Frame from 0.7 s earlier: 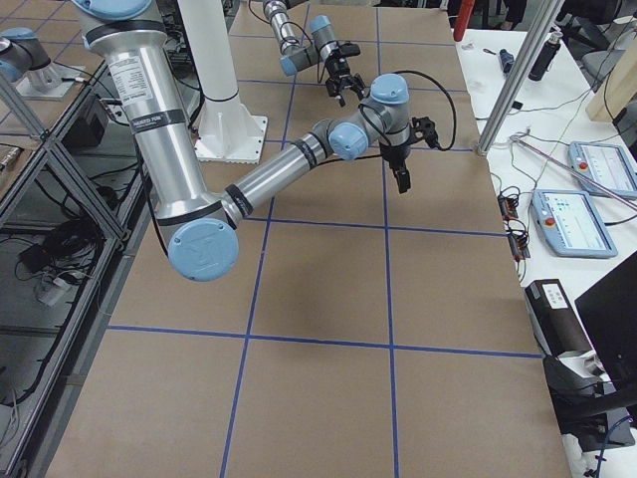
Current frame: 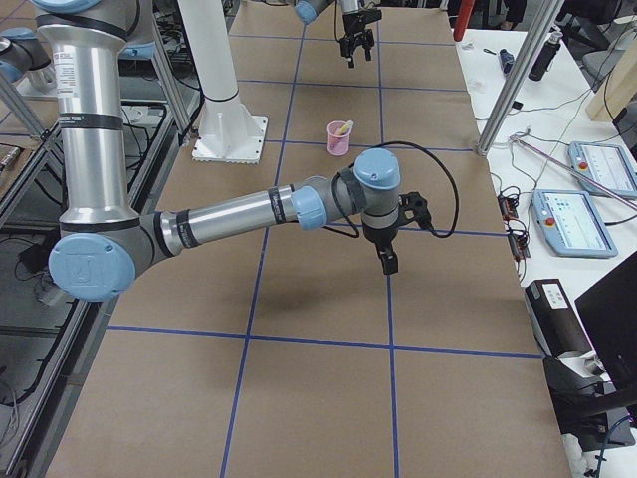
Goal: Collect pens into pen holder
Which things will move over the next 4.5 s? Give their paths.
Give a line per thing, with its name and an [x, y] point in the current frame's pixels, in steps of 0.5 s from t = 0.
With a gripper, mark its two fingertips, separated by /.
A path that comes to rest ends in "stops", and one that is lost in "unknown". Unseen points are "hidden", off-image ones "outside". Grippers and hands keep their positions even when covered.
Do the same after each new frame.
robot's left gripper: [368, 63]/[352, 70] [373, 28]/[358, 34] [361, 3]/[353, 10] outside outside outside outside stops
robot's right gripper: [376, 242]/[388, 271] [342, 301]/[352, 336] [316, 341]/[320, 381] [319, 339]/[321, 378] [330, 316]/[331, 353] [331, 309]/[331, 344] [329, 311]/[330, 345] [329, 310]/[330, 345] [327, 312]/[327, 347] [326, 314]/[326, 349]

